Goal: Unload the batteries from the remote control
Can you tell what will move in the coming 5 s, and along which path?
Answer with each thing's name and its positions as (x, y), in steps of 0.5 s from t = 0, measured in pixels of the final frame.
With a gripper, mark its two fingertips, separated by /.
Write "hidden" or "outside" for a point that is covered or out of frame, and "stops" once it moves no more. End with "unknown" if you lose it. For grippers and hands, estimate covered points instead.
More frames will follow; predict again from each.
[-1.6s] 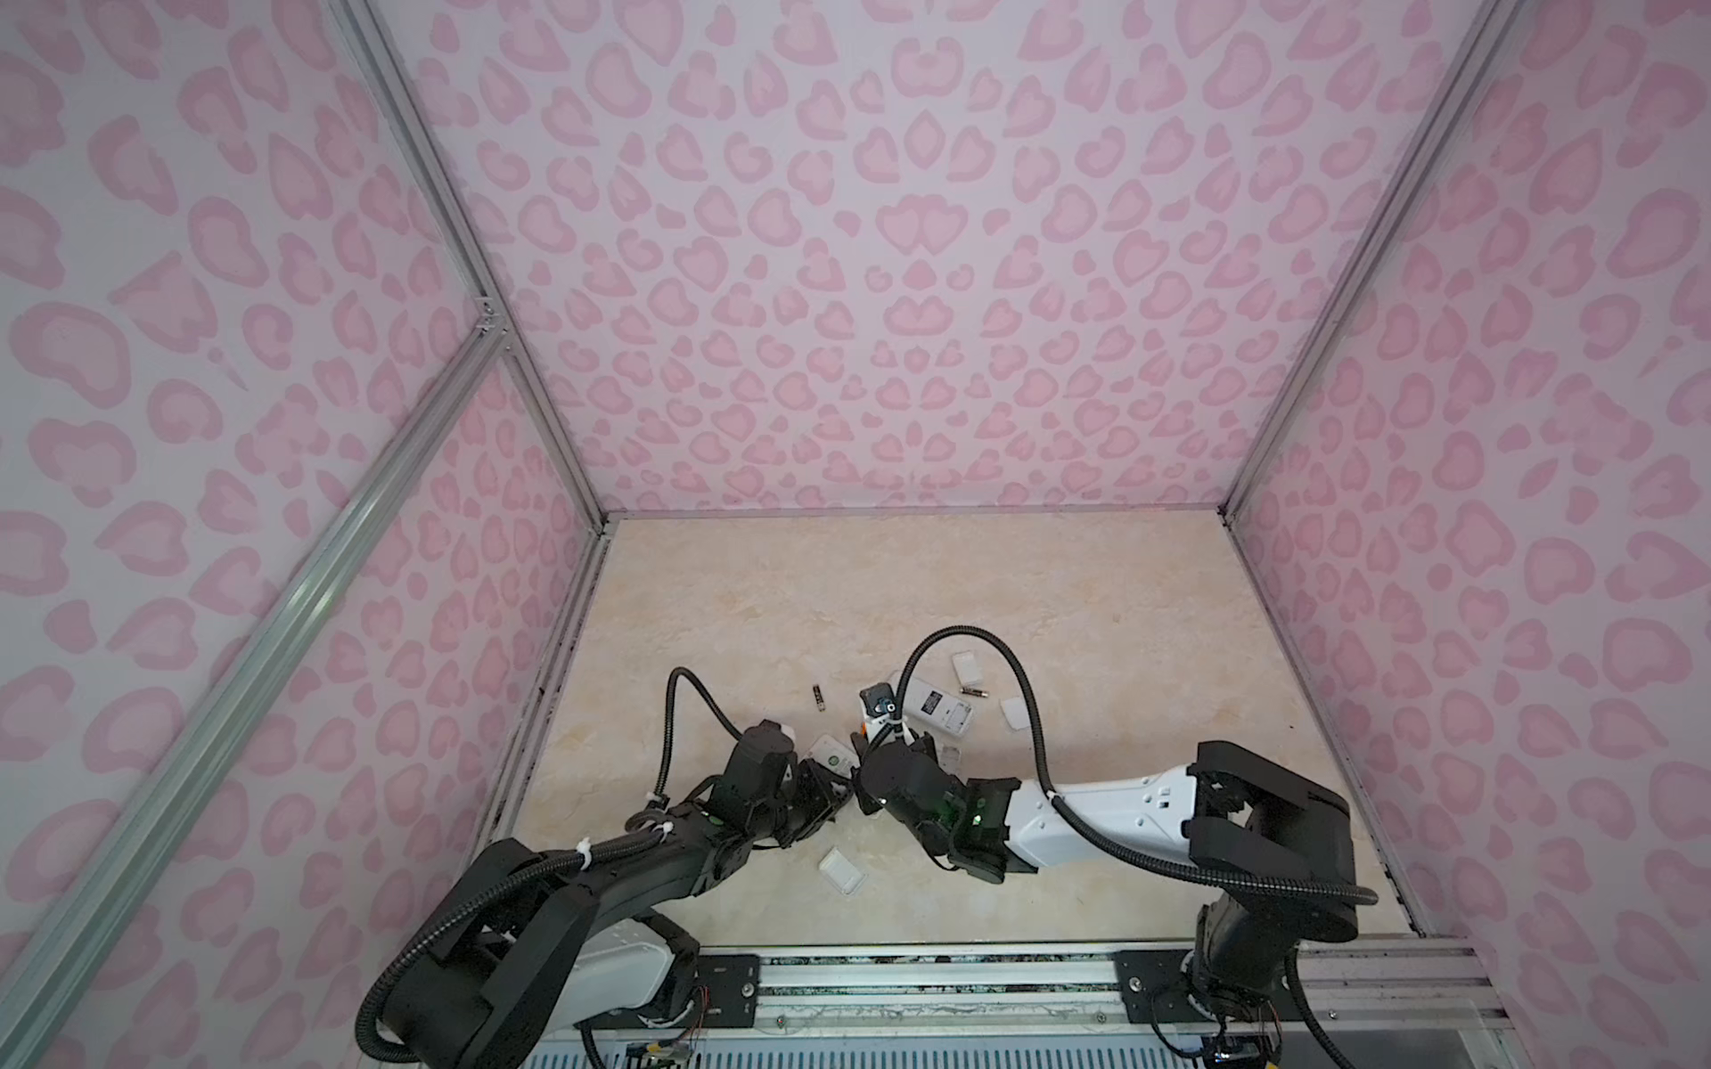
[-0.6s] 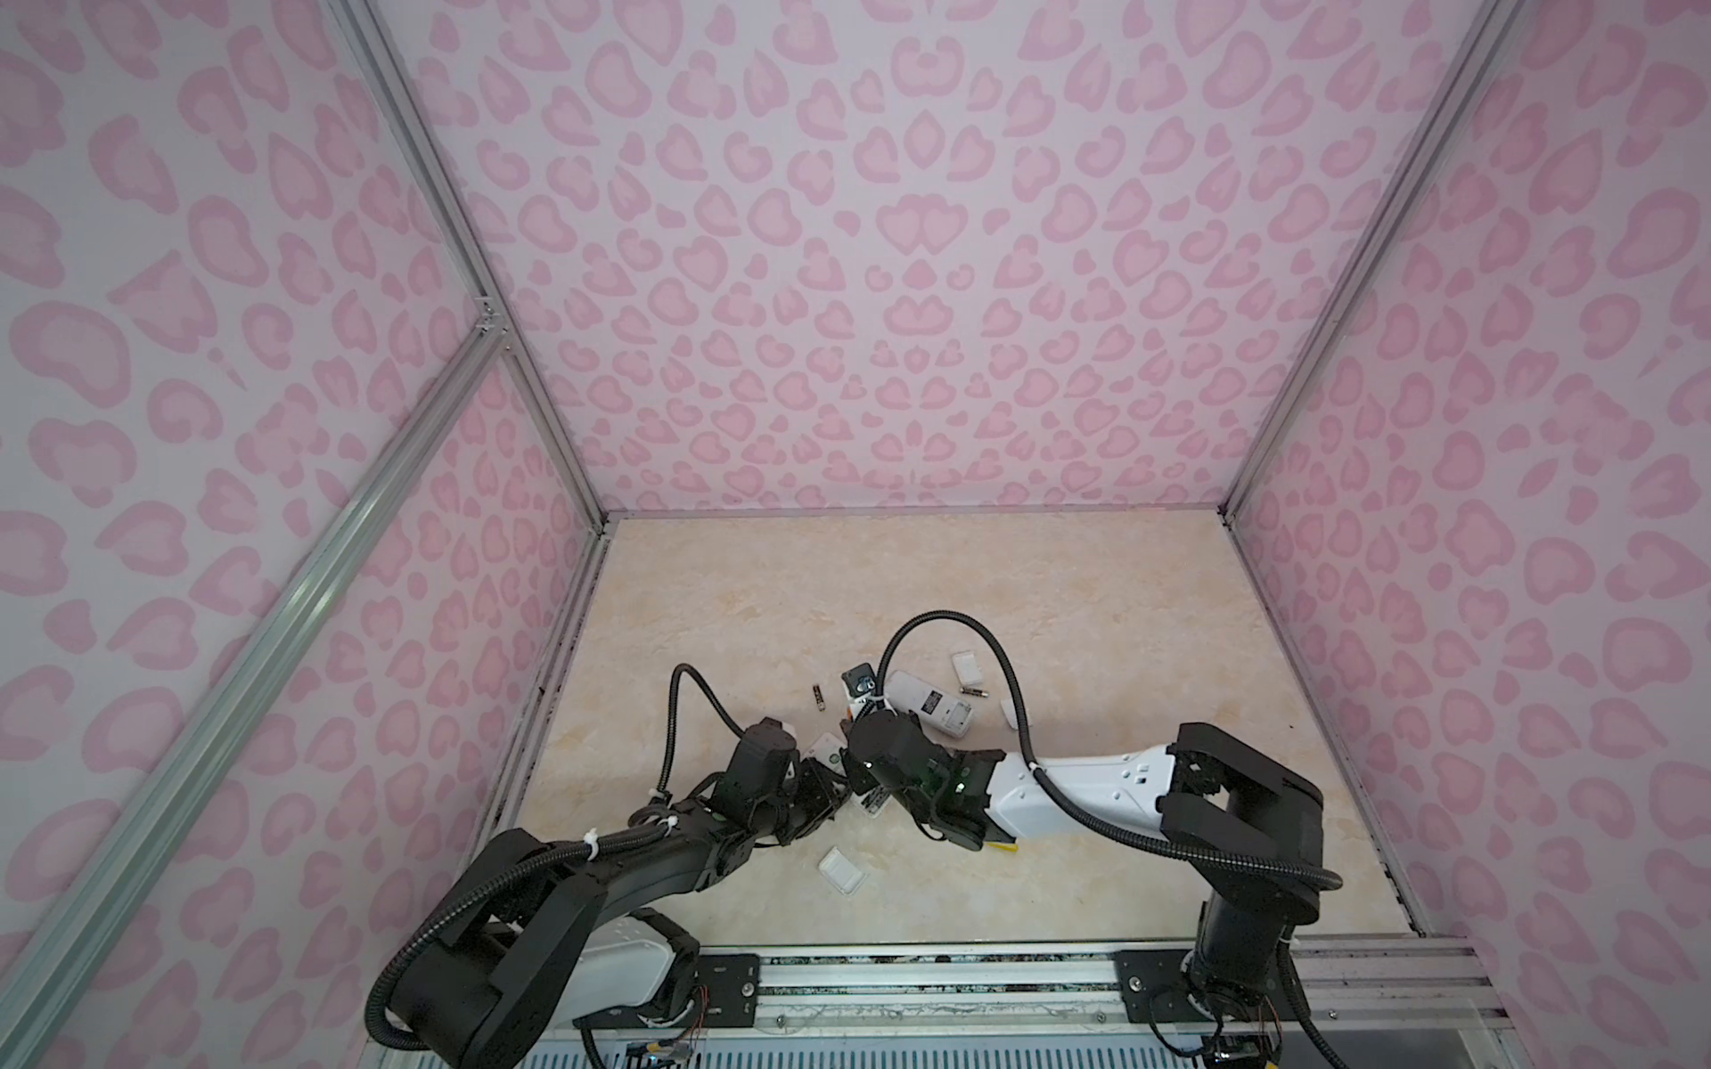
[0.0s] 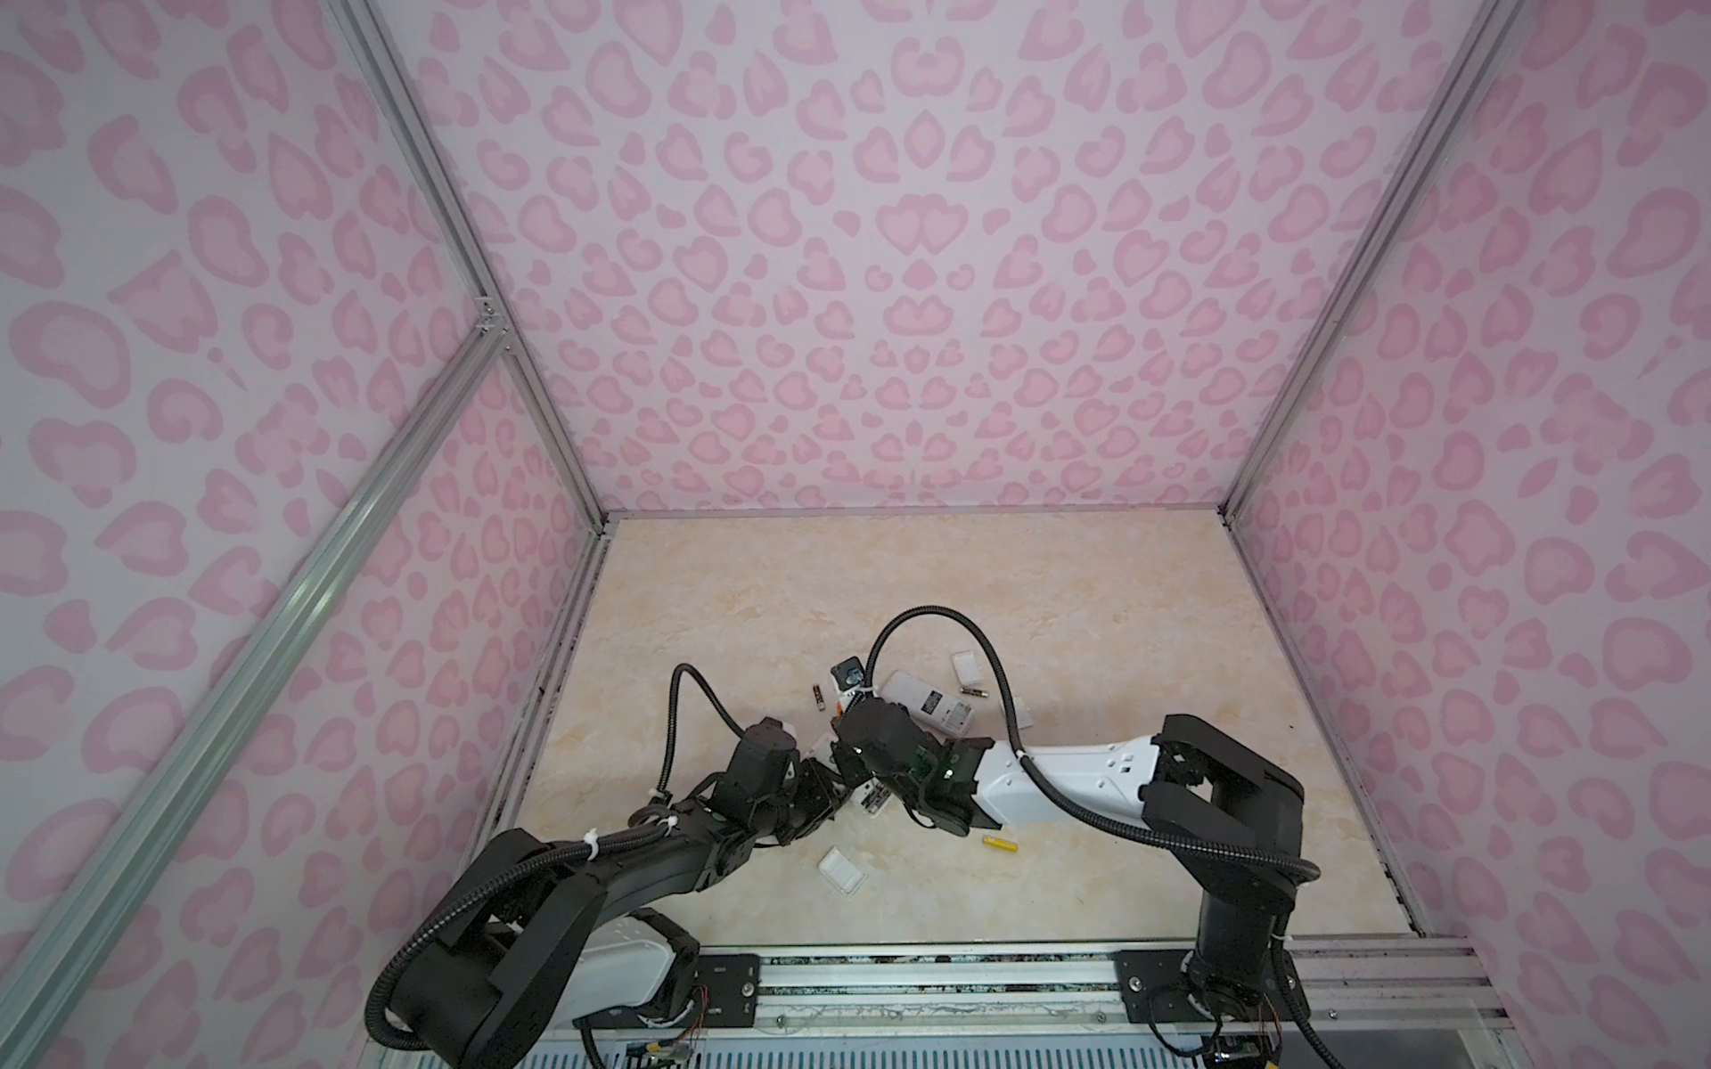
orange and black screwdriver: (850, 746) (853, 741) (856, 736) (861, 732) (872, 733) (865, 737) (870, 748) (872, 755) (874, 761) (892, 741) (925, 726)
black battery: (877, 802) (898, 812) (920, 821) (944, 830) (979, 836) hidden hidden hidden hidden hidden (979, 836)
robot's left gripper: (840, 796)/(853, 785) (840, 796)/(852, 786) (840, 796)/(852, 786) (840, 792)/(852, 781) (836, 785)/(850, 774) (824, 783)/(838, 771) (822, 785)/(836, 773) (824, 805)/(838, 792) (841, 804)/(850, 795) (852, 802)/(861, 795) (894, 787)/(905, 779)
robot's right gripper: (837, 721)/(850, 714) (835, 720)/(848, 714) (835, 719)/(847, 713) (851, 707)/(863, 700) (852, 704)/(865, 698) (843, 706)/(856, 699) (851, 713)/(864, 707) (858, 723)/(871, 717) (858, 726)/(871, 720) (865, 701)/(878, 696) (912, 696)/(925, 693)

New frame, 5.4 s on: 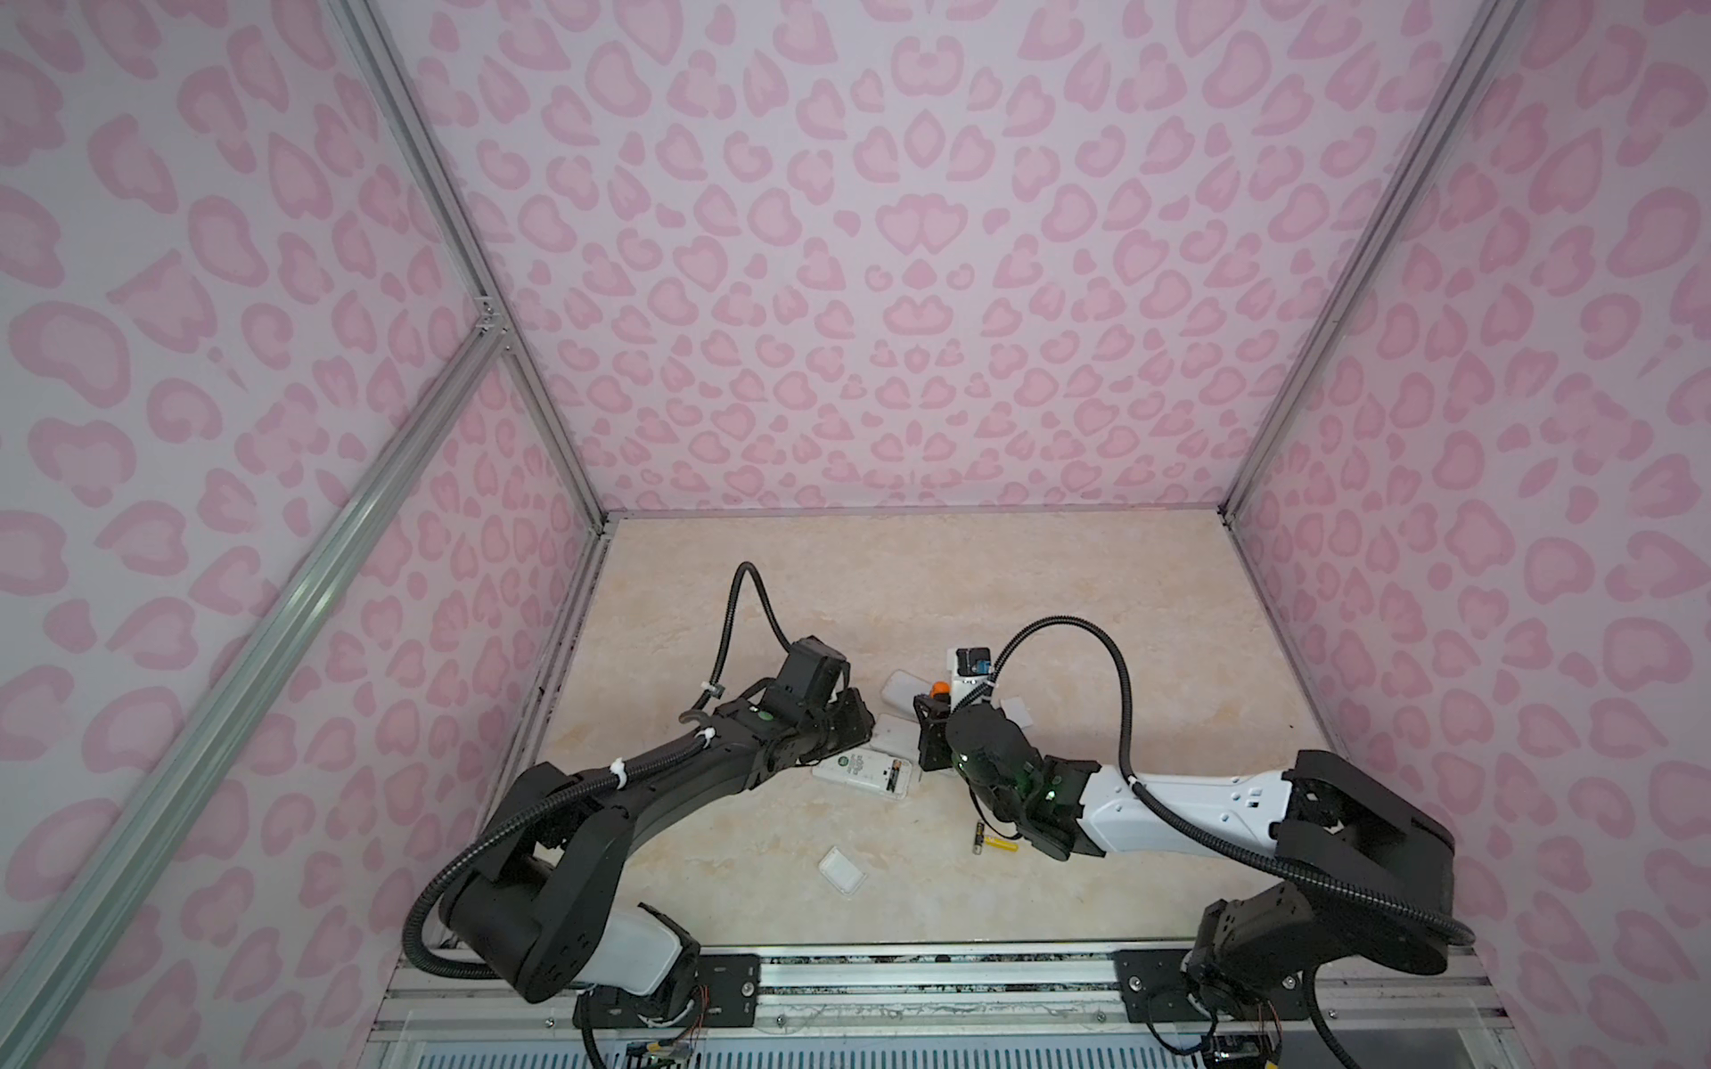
orange and black screwdriver: (933, 732) (936, 738) (930, 732) (911, 741) (905, 743) (901, 746) (899, 748) (898, 749) (896, 753) (886, 749) (876, 746)
robot's left gripper: (860, 728)/(875, 722) (844, 739)/(859, 736) (826, 724)/(850, 718) (807, 749)/(833, 739) (808, 755)/(835, 745) (806, 766)/(832, 756) (808, 766)/(835, 756) (817, 764)/(844, 753) (824, 761)/(849, 751) stops
robot's right gripper: (919, 700)/(932, 699) (922, 705)/(935, 704) (915, 699)/(927, 698) (892, 709)/(905, 706) (883, 711)/(895, 707) (880, 718)/(891, 712) (875, 719)/(886, 712) (872, 723)/(883, 715) (870, 726)/(880, 717) (860, 720)/(872, 712) (850, 721)/(861, 712)

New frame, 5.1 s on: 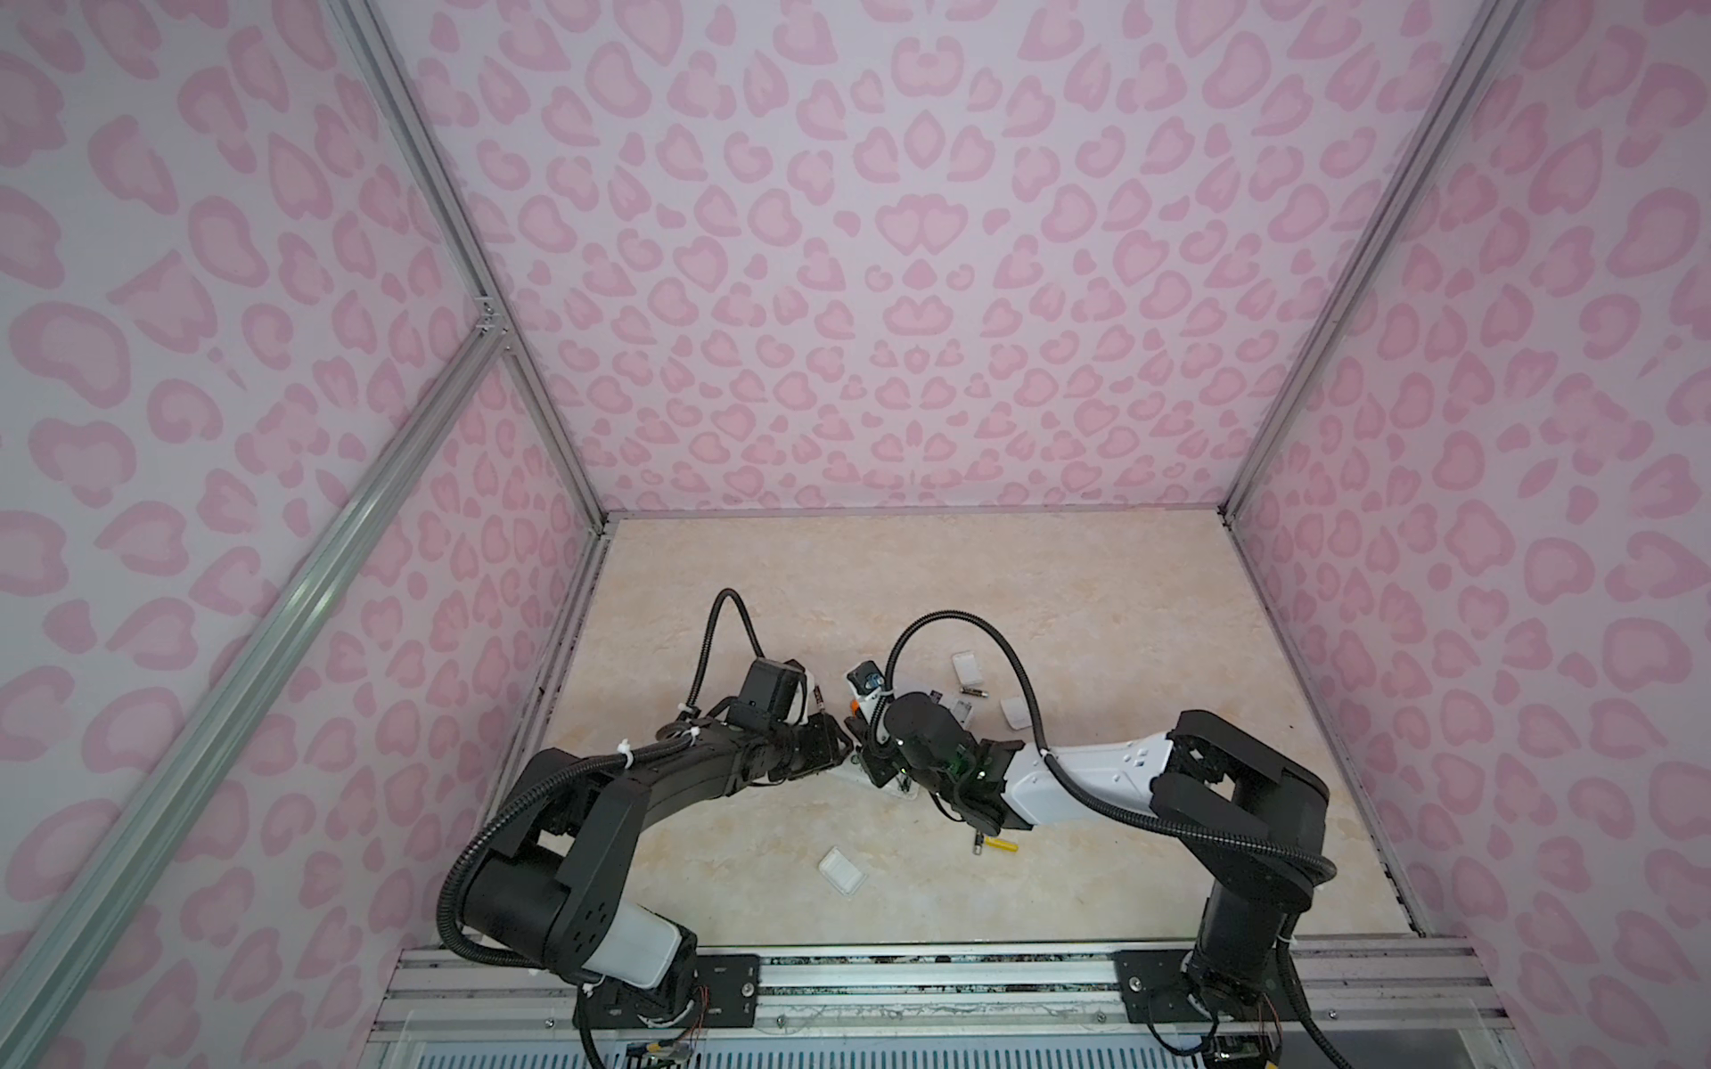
orange and black screwdriver: (874, 746) (874, 743) (884, 733) (1001, 718) (1096, 744) (1125, 770) stops
black battery: (904, 783) (924, 808) (928, 825) stops
robot's left gripper: (830, 756)/(852, 748) (830, 756)/(853, 749) (830, 756)/(853, 749) (819, 747)/(853, 737) (789, 730)/(828, 722) (757, 740)/(797, 731) (715, 678)/(772, 665) (635, 646)/(711, 630) (646, 667)/(714, 651) stops
robot's right gripper: (849, 721)/(860, 712) (848, 718)/(859, 709) (859, 705)/(870, 696) (978, 667)/(990, 666) (1105, 742)/(1119, 744) (1101, 745)/(1134, 749) (1108, 692)/(1151, 695) (1170, 646)/(1250, 658) (1159, 655)/(1231, 671) (1164, 657)/(1233, 678) (1144, 644)/(1213, 658)

